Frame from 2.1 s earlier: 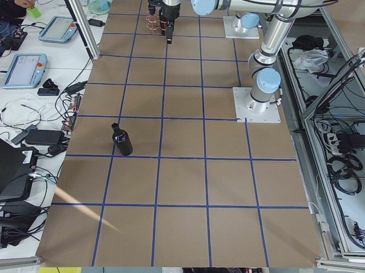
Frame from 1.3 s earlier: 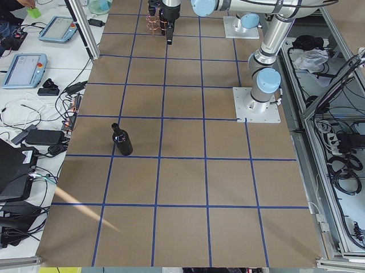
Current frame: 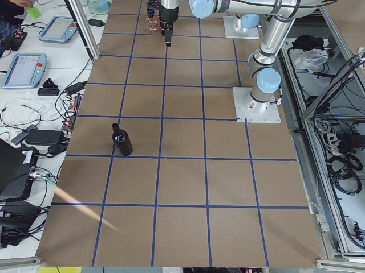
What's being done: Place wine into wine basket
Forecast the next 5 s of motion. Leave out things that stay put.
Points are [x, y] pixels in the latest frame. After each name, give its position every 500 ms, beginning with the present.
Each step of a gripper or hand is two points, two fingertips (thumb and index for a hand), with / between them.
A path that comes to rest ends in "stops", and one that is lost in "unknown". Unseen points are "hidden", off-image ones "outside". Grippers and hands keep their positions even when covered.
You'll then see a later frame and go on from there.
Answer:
dark wine bottle: [122, 141] [122, 141] [122, 141] [122, 141] [122, 141] [122, 141] [122, 141] [122, 141] [122, 141] [122, 141] [123, 133]
robot's left gripper: [168, 46]/[170, 34] [166, 50]/[167, 37] [160, 61]/[161, 48] [148, 78]/[149, 64] [132, 105]/[134, 89] [118, 127]/[122, 110] [112, 134]/[116, 118] [112, 136]/[115, 121] [113, 136]/[115, 124] [115, 134]/[116, 128] [116, 130]/[117, 125]

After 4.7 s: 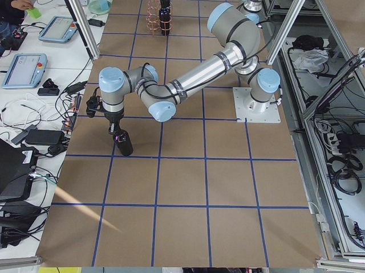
dark wine bottle: [122, 141] [125, 126] [134, 99] [146, 86] [157, 78] [168, 70] [172, 68] stops
human hand: [33, 6]/[31, 9] [35, 6]/[32, 9] [38, 5]/[34, 8] [37, 5]/[34, 8] [36, 5]/[33, 8] [34, 5]/[32, 8] [28, 12]/[25, 17] [23, 18]/[19, 25] outside outside outside
robot's left gripper: [115, 134]/[117, 128] [117, 122]/[118, 117] [128, 88]/[128, 83] [149, 62]/[148, 58] [162, 56]/[162, 52] [168, 57]/[167, 53] [170, 57]/[170, 54] [170, 57]/[169, 52] [166, 51]/[163, 40] [155, 53]/[153, 42] [153, 64]/[149, 51]

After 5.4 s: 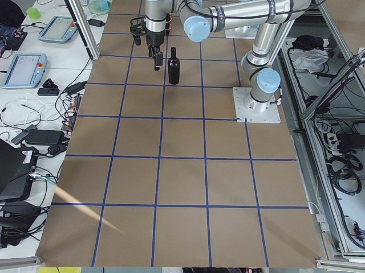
dark wine bottle: [173, 68] [173, 68] [173, 68] [173, 68] [173, 68] [173, 68] [173, 68] [173, 68] [174, 59] [175, 49] [176, 36]
robot's left gripper: [158, 72]/[152, 60] [160, 78]/[153, 66] [160, 82]/[154, 69] stops
robot's right gripper: [176, 9]/outside [176, 37]/[180, 27] [179, 45]/[185, 37] [176, 51]/[183, 44] [174, 54]/[179, 47] [173, 55]/[177, 48] [172, 57]/[175, 50] [172, 57]/[175, 52] [173, 57]/[175, 54] [175, 47]/[176, 44] [176, 21]/[177, 18]

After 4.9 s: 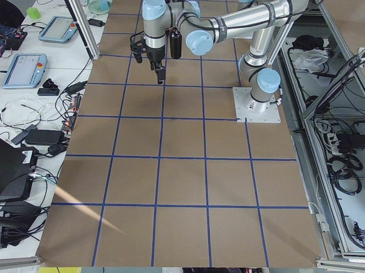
dark wine bottle: [176, 43] [177, 18] [177, 8] [176, 1] [175, 0] hidden hidden hidden hidden hidden hidden
robot's left gripper: [160, 84]/[154, 71] [159, 74]/[154, 61] [160, 58]/[158, 45] [162, 52]/[161, 40] stops
robot's right gripper: [175, 30]/[177, 27] [177, 1]/outside outside outside outside outside outside outside outside outside outside

